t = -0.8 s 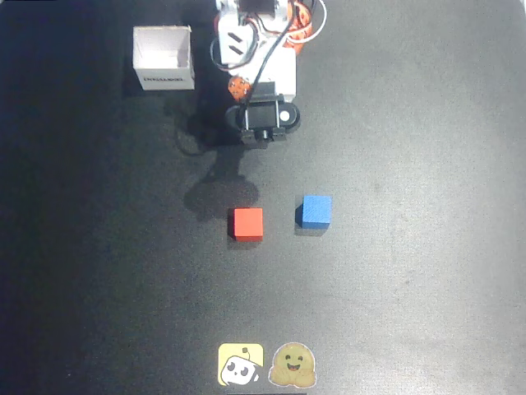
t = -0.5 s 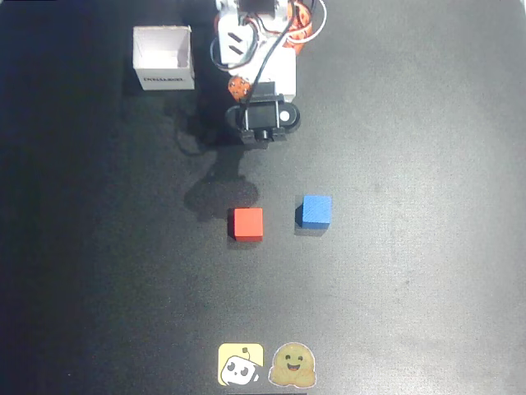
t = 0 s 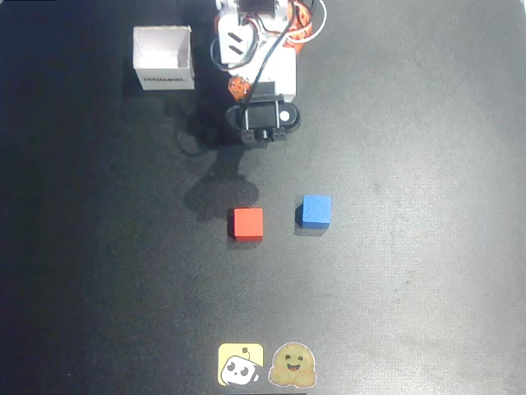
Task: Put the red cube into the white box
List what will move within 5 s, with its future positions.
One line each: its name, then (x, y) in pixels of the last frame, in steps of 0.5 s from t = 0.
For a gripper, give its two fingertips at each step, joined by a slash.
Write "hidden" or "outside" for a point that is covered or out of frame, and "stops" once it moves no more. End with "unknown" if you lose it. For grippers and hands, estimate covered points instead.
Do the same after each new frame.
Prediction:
red cube: (248, 224) (248, 224) hidden (248, 224) (250, 224) (253, 225) (256, 225) (234, 187) (196, 122) (166, 69) (169, 62)
orange and white gripper: (256, 143)/(265, 146) (251, 160)/(261, 162) (240, 198)/(259, 199) (231, 222)/(262, 222) (232, 226)/(265, 226) (237, 229)/(268, 228) (241, 231)/(271, 230) (222, 190)/(246, 193) (187, 120)/(202, 131) (159, 62)/(166, 79) (157, 51)/(163, 70)

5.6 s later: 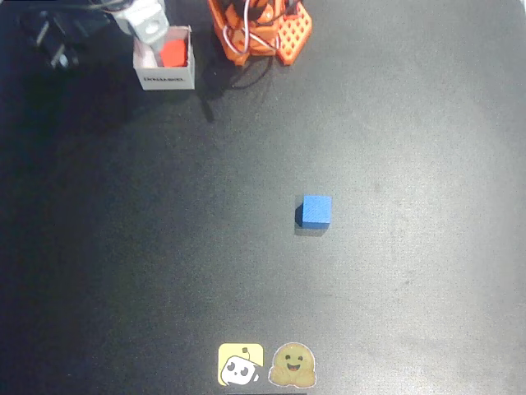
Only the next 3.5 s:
orange and white gripper: (154, 39)/(159, 59) (196, 176)/(206, 178) (247, 160)/(255, 161) (247, 153)/(256, 155) (248, 145)/(257, 148) stops

